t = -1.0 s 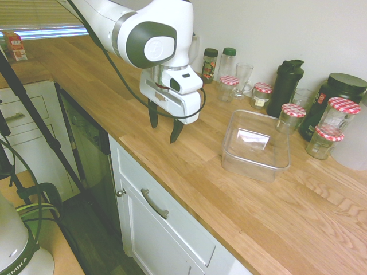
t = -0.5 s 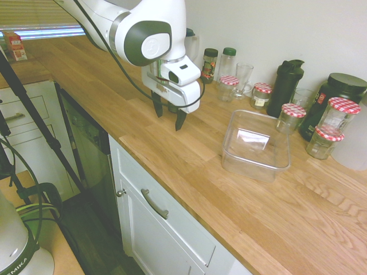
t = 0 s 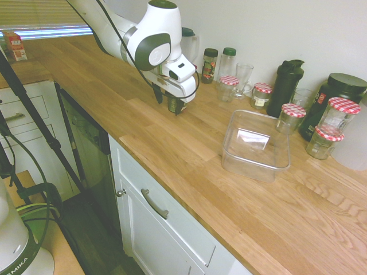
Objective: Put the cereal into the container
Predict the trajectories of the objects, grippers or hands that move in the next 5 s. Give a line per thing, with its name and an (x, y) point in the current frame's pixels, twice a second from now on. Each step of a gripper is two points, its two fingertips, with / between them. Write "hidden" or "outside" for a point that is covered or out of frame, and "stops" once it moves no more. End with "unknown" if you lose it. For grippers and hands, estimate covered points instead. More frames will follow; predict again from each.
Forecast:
green cereal cup: (176, 100) (176, 100) (177, 99) (178, 98) (189, 96) (210, 89) (232, 91) (254, 115) (246, 137) (253, 139) (252, 137)
gripper: (178, 112)/(162, 102) (182, 103)/(164, 97) (186, 102)/(168, 97) (185, 101)/(168, 95) (190, 100)/(175, 95) (209, 79)/(193, 74) (240, 95)/(223, 87) (265, 121)/(247, 109) (251, 145)/(236, 131) (262, 146)/(247, 133) (262, 140)/(247, 127)

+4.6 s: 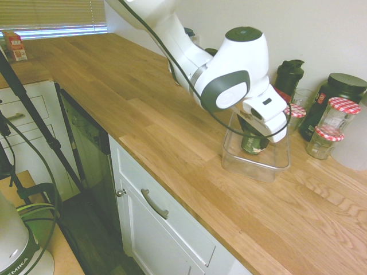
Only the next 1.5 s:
green cereal cup: (255, 139) (252, 137) (248, 134) (245, 132)
gripper: (262, 146)/(247, 133) (262, 141)/(247, 127) (253, 140)/(237, 124) (248, 138)/(234, 119)

